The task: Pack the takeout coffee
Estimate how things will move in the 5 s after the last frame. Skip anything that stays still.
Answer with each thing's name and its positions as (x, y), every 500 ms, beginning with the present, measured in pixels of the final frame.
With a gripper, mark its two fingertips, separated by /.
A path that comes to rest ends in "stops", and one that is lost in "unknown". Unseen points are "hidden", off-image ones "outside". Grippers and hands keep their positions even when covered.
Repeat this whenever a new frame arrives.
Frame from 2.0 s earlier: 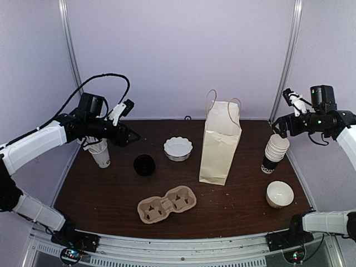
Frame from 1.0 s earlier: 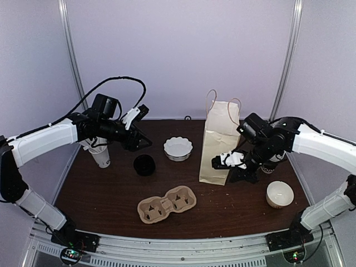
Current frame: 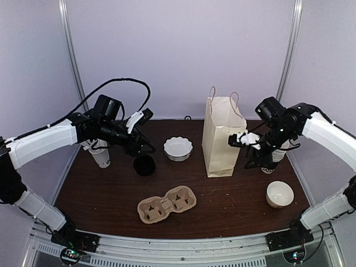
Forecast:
black paper coffee cup: (277, 148) (277, 148) (277, 148) (277, 148) (277, 148) (277, 148) (277, 147) (278, 146) (279, 143) stops
stack of paper cups: (275, 155) (275, 155) (275, 155) (275, 155) (275, 155) (275, 155) (275, 154) (276, 153) (277, 151) stops
robot's left gripper: (150, 143)/(155, 151) (165, 176)/(171, 188) stops
robot's right gripper: (245, 167)/(246, 158) (279, 140)/(284, 134) (279, 143)/(282, 139) (276, 146)/(279, 143) (276, 144)/(279, 141) (275, 148)/(276, 147) (276, 148)/(277, 147) (279, 142)/(279, 142) (280, 138)/(280, 138) stops

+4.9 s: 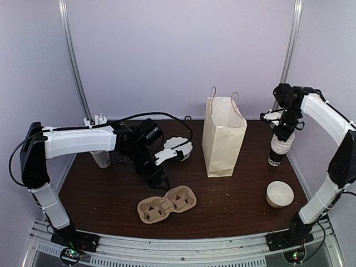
cardboard cup carrier: (167, 205) (167, 205) (167, 205) (167, 205) (167, 205) (158, 209) (120, 199) (110, 196) stops
black paper coffee cup: (281, 142) (280, 142) (284, 132) (288, 124) (287, 123) (286, 125) (284, 127) (284, 126) (277, 141) (267, 164) (221, 186)
robot's left gripper: (163, 176)/(169, 189) (163, 176)/(169, 189) (163, 176)/(169, 189) (170, 180)/(176, 193) (173, 187)/(176, 193) (165, 192)/(166, 194) (121, 181)/(122, 182) (106, 174)/(114, 179) (138, 146)/(145, 153) (145, 138)/(152, 145) (145, 137)/(153, 144)
robot's right gripper: (280, 138)/(280, 138) (279, 137)/(279, 137) (282, 128)/(282, 128) (292, 122)/(292, 122) (290, 123)/(290, 123) (289, 124)/(289, 124) (288, 127)/(288, 127) (287, 127)/(288, 127) (285, 115)/(285, 115) (273, 165)/(273, 165) (221, 189)/(221, 189)

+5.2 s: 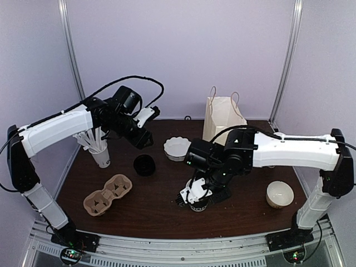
black paper coffee cup: (199, 196) (191, 194) stops
black cup lid: (144, 164) (144, 164) (144, 164) (144, 164) (144, 164) (144, 164) (146, 163) (143, 156) (155, 131) (173, 108) (179, 104)
robot's left gripper: (144, 137)/(152, 143) (141, 141)/(150, 148) (140, 149)/(150, 157) (144, 158)/(152, 164) (148, 161)/(156, 165) (150, 165)/(155, 169) (151, 165)/(154, 167) (149, 163)/(151, 164) (163, 133)/(164, 134) (178, 111)/(179, 112) (181, 106)/(181, 106)
robot's right gripper: (205, 197)/(205, 197) (196, 198)/(196, 198) (197, 203)/(193, 193) (237, 165)/(236, 155) (241, 177)/(241, 168) (239, 176)/(240, 167) (239, 176)/(239, 167) (238, 175)/(239, 166) (233, 158)/(232, 146) (209, 125)/(211, 117) (188, 100)/(191, 103)

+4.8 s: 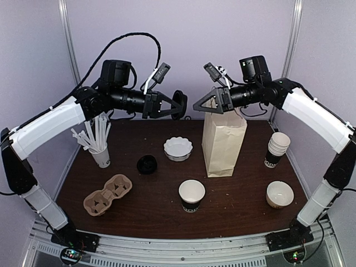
black cup lid: (179, 105) (179, 102) (179, 100) (179, 99) (179, 98) (180, 98) (178, 129) (178, 160) (181, 185) stops
robot's left gripper: (181, 109)/(181, 109) (182, 104)/(182, 105) (182, 104)/(182, 104) (182, 102)/(182, 103) (182, 102)/(182, 102) (182, 101)/(182, 102) (182, 105)/(183, 107) (173, 116)/(176, 120) (154, 155)/(161, 160) (162, 174)/(172, 179) (173, 168)/(182, 175)
robot's right gripper: (194, 108)/(197, 107) (185, 89)/(185, 97) (185, 90)/(182, 101) (186, 89)/(182, 99) (184, 95)/(179, 106) (186, 93)/(182, 103) (187, 100)/(184, 107) (188, 107)/(187, 112) (216, 113)/(216, 106) (231, 145)/(230, 132) (224, 170)/(221, 156)

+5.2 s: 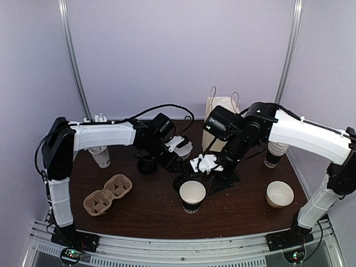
black paper coffee cup: (192, 197) (192, 197) (197, 198) (205, 201) stops
black cup lid: (183, 184) (183, 184) (183, 184) (183, 184) (183, 184) (183, 184) (184, 184) (184, 185) (184, 184) (182, 181) (175, 167)
robot's left gripper: (172, 165)/(182, 171) (163, 163)/(173, 168) (164, 160)/(173, 165) (173, 169)/(181, 178) (176, 173)/(184, 185) (178, 174)/(188, 188) (181, 175)/(190, 190) (180, 177)/(189, 191) (180, 176)/(188, 190) (178, 175)/(186, 189) (166, 152)/(175, 167)
robot's right gripper: (210, 194)/(204, 182) (200, 207)/(195, 198) (198, 204)/(198, 204) (215, 212)/(207, 200) (231, 182)/(226, 167) (233, 178)/(229, 162) (233, 178)/(228, 163) (232, 179)/(227, 164) (231, 179)/(227, 164) (231, 190)/(225, 176) (219, 208)/(211, 194)

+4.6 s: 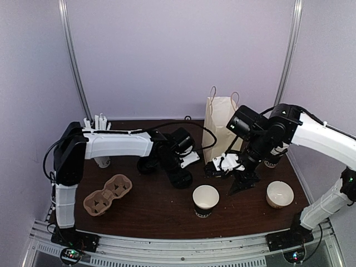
black paper coffee cup: (205, 201) (205, 201) (205, 201) (199, 201) (192, 202) stops
black cup lid: (182, 179) (172, 163) (163, 147) (159, 141) (158, 141) (172, 157) (192, 180) (192, 189) (192, 194) (193, 194) (194, 196)
robot's left gripper: (177, 170)/(185, 184) (162, 147)/(172, 161) (156, 139)/(166, 152) (150, 132)/(161, 145) (150, 130)/(160, 144) (169, 144)/(175, 160) (190, 170)/(193, 188) (190, 180)/(191, 199) (190, 183)/(191, 201) (193, 183)/(193, 201) (193, 185)/(194, 203)
robot's right gripper: (229, 195)/(223, 180) (218, 213)/(210, 200) (212, 211)/(207, 203) (201, 210)/(201, 210) (198, 214)/(191, 202) (231, 172)/(228, 157) (240, 171)/(241, 161) (237, 172)/(237, 162) stops

